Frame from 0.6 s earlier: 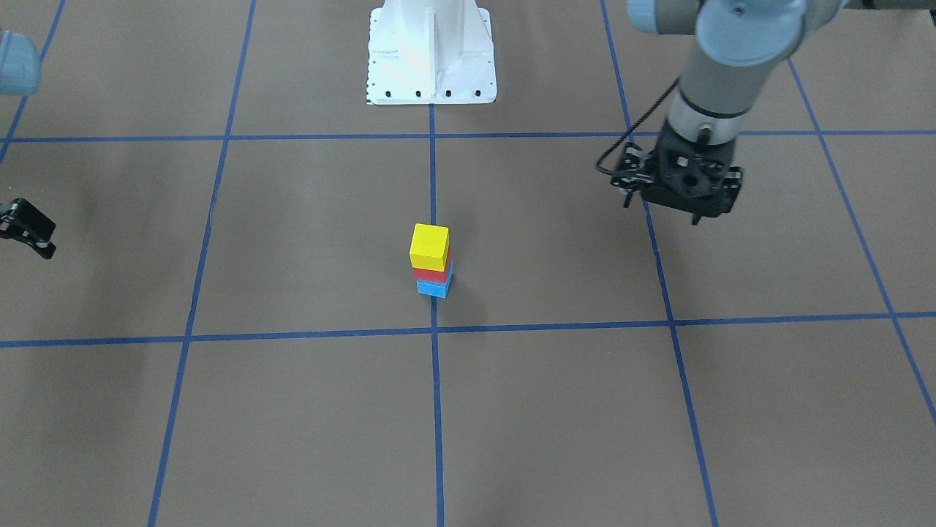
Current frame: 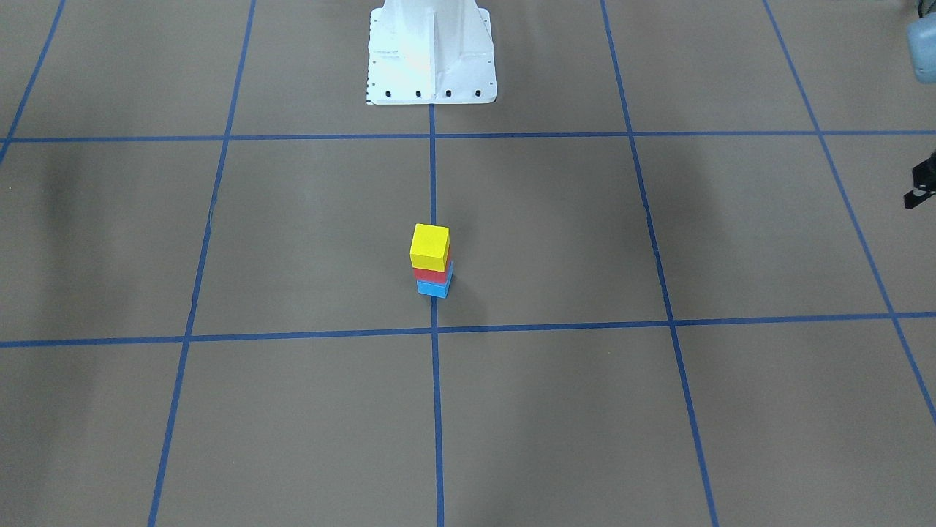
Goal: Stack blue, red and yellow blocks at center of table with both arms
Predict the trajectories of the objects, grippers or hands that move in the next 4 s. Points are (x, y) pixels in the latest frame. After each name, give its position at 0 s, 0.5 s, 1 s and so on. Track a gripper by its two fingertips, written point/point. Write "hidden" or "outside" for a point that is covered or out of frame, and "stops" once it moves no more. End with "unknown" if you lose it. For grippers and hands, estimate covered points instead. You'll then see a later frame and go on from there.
robot's left gripper: outside/(905, 203) outside outside outside outside outside outside outside outside

